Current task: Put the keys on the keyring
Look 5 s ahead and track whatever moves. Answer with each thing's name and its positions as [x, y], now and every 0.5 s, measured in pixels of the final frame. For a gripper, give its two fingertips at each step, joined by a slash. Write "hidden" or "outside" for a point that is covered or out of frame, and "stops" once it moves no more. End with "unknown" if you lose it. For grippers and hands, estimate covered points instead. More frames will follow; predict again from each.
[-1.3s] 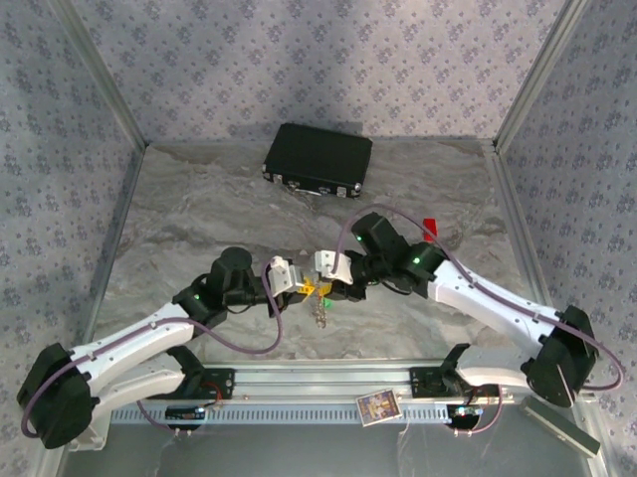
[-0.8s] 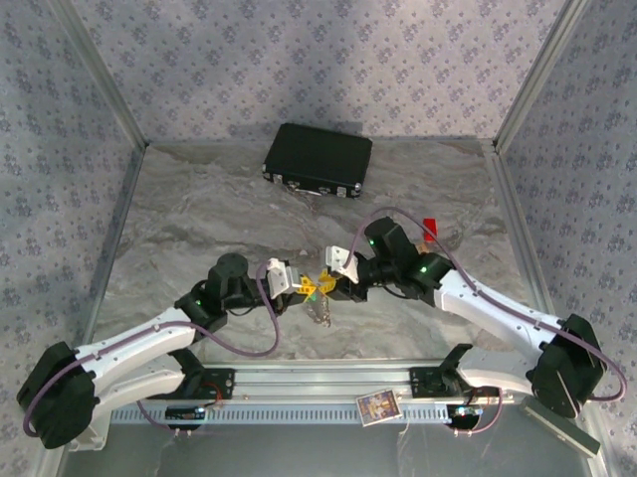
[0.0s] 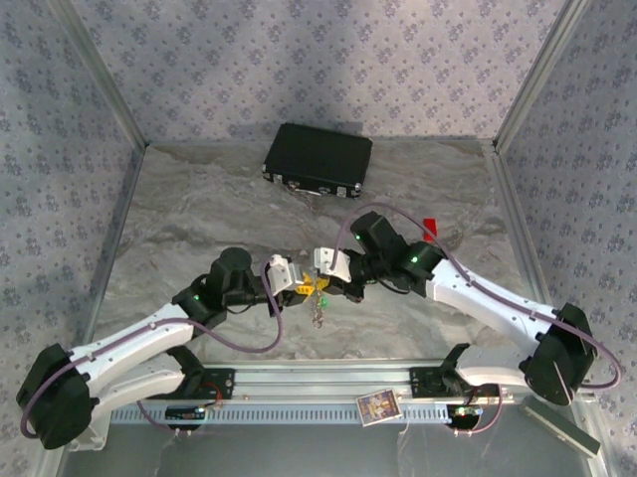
green-tagged key: [323, 302] hidden hidden hidden hidden [320, 297] [312, 294] [315, 295] [316, 296] [308, 294] [300, 292]
robot's left gripper: [312, 283]/[314, 288] [311, 290]/[311, 290] [312, 289]/[312, 289] [313, 286]/[313, 286] [313, 284]/[313, 284] [312, 284]/[312, 284] [311, 285]/[311, 285] [311, 285]/[311, 285] [311, 286]/[311, 286] [312, 285]/[312, 285] [299, 263]/[305, 276]
robot's right gripper: [318, 285]/[318, 285] [317, 291]/[317, 283] [324, 296]/[324, 285] [318, 300]/[319, 287] [315, 295]/[316, 289] [321, 287]/[321, 286] [325, 287]/[325, 286] [325, 291]/[325, 291] [323, 285]/[324, 284] [327, 279]/[328, 279] [327, 271]/[327, 270]

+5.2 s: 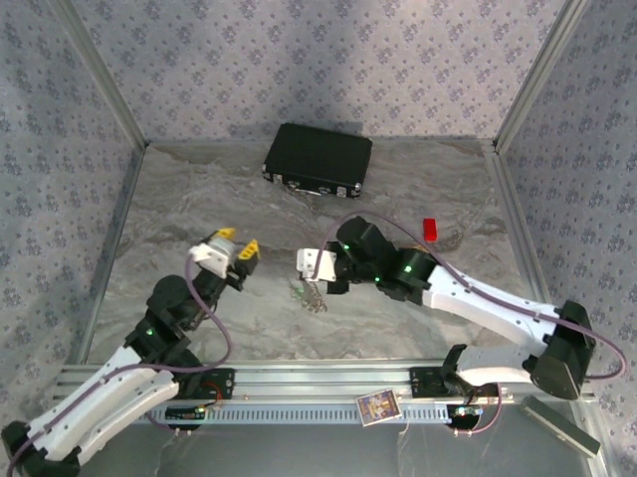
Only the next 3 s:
large metal keyring: [311, 290] [281, 292] [262, 293] [285, 292] stops
green-tagged key: [297, 291] [253, 297] [224, 297] [252, 276] stops
robot's left gripper: [238, 231]/[256, 241] [178, 233]/[201, 233] [178, 236]/[201, 235] [191, 237]/[217, 236] [182, 235]/[214, 233] [160, 245]/[196, 236] [178, 239]/[211, 235]
robot's right gripper: [305, 269]/[305, 268] [246, 276]/[246, 276] [300, 282]/[300, 281] [334, 280]/[334, 279] [362, 272]/[363, 260] [423, 236]/[435, 232] [428, 235]/[443, 234]

